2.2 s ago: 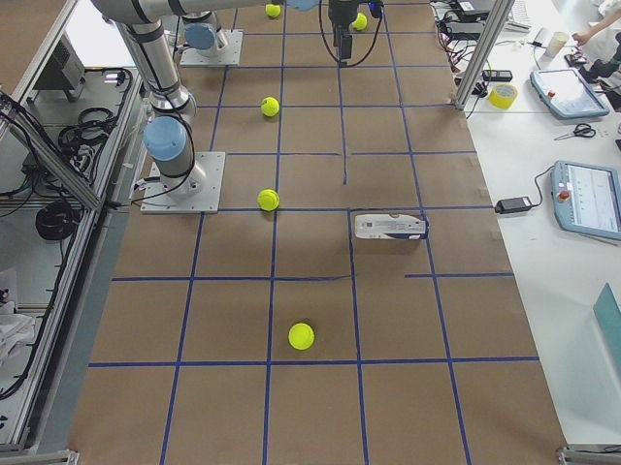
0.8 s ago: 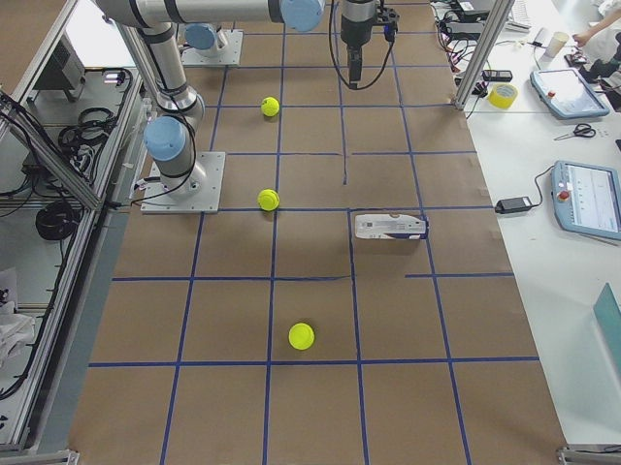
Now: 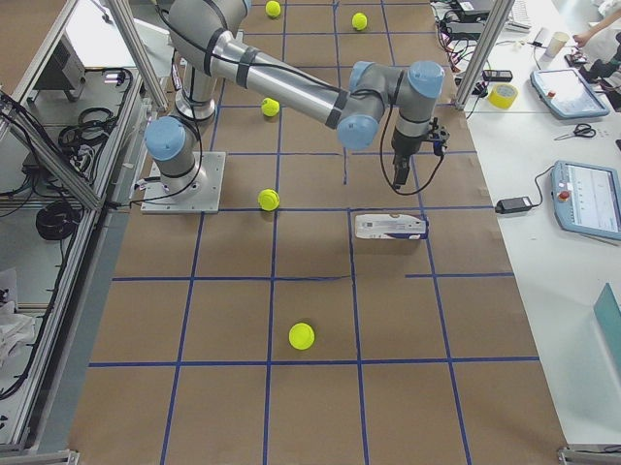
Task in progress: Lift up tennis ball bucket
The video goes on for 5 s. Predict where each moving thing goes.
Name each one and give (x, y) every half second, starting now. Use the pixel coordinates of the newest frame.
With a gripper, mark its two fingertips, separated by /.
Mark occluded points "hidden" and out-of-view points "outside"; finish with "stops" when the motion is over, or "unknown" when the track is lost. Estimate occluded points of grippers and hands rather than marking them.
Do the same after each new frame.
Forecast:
white tennis ball can: (391, 227) (391, 227) (391, 227) (391, 227) (391, 227) (391, 227) (388, 210) (380, 172) (372, 135) (363, 108) (352, 94)
left gripper: (398, 190)/(396, 177) (398, 206)/(396, 192) (398, 223)/(397, 207) (399, 240)/(397, 222) (396, 240)/(394, 222) (393, 240)/(392, 221) (390, 219)/(386, 204) (386, 177)/(376, 166) (382, 136)/(366, 128) (375, 105)/(355, 101) (363, 91)/(343, 89)

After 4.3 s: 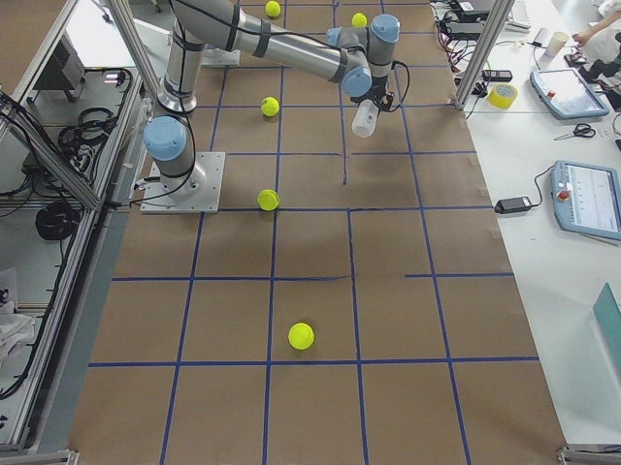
white tennis ball can: (368, 113) (357, 100) (346, 86) (340, 81) (339, 83) stops
left gripper: (379, 111)/(360, 106) (368, 97)/(348, 94) (356, 83)/(337, 81) (350, 77)/(330, 77) (350, 80)/(329, 80) (349, 82)/(328, 82) (359, 75)/(336, 73) (368, 67)/(343, 63) (366, 65)/(342, 55) (357, 65)/(338, 55) (346, 66)/(335, 57)

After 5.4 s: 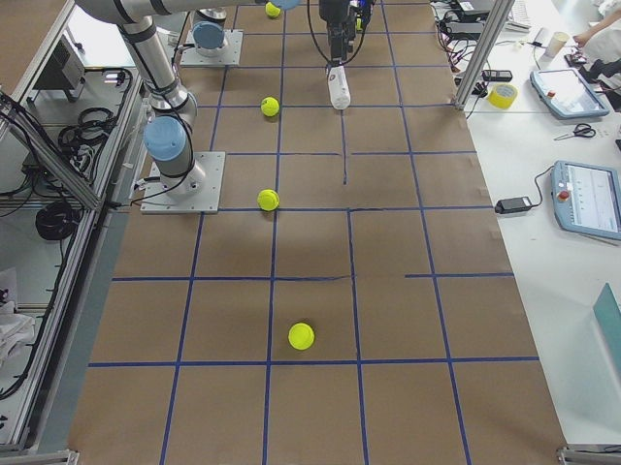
white tennis ball can: (338, 85) (337, 86) (337, 86) (337, 86) (337, 86) (340, 84) (344, 79) (359, 64) (373, 48) stops
right gripper: (349, 51)/(347, 44) (342, 63)/(340, 55) (340, 65)/(338, 58) (338, 67)/(337, 60) (337, 67)/(336, 62) (341, 65)/(340, 59) (346, 60)/(345, 54) (360, 45)/(359, 39) (374, 30)/(373, 23) (378, 26)/(377, 18) (377, 26)/(376, 18)

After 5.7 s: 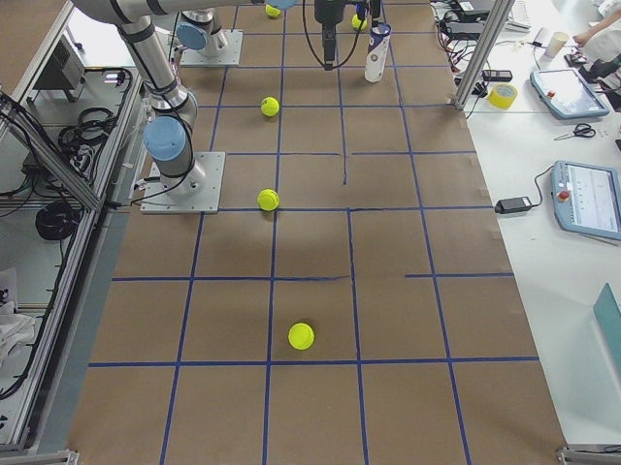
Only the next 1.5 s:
right gripper: (376, 27)/(375, 17) (363, 21)/(362, 12) stops

